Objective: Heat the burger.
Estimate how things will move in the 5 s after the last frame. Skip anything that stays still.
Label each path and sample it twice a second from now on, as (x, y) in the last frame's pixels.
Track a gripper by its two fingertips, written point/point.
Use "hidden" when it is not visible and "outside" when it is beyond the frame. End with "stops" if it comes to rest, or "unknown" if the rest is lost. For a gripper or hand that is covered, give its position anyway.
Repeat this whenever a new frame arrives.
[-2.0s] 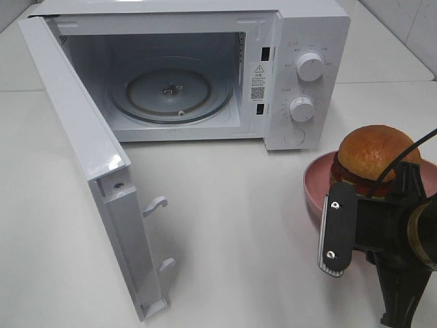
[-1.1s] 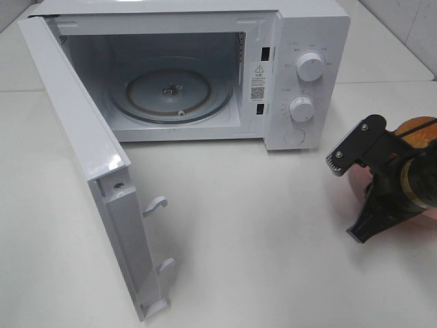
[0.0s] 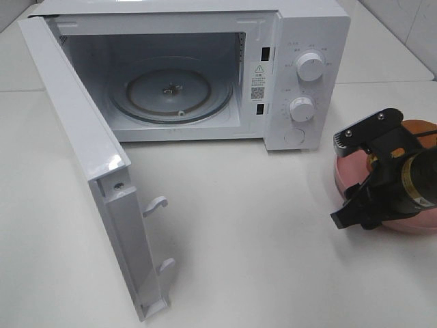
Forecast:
right gripper: (349, 193)/(369, 225) (352, 150)/(364, 189) (373, 154)/(387, 198) (366, 148)/(382, 187) outside outside outside outside outside outside outside

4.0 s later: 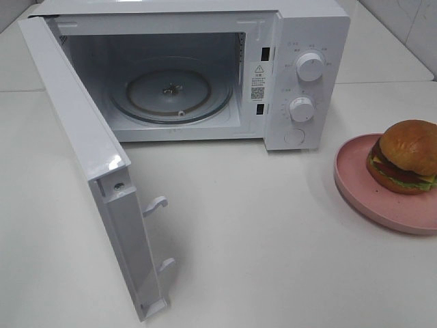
white microwave door: (98, 159) (98, 159) (98, 159) (98, 159) (107, 154) (142, 128) (157, 112) (157, 102) (158, 93) (157, 86) (157, 85)
left gripper: outside outside outside outside (63, 122)/(64, 131) (94, 120)/(96, 128) (114, 103)/(115, 111) (150, 91)/(153, 98) (187, 78)/(190, 85) (217, 68)/(221, 74) (229, 86)/(234, 90)

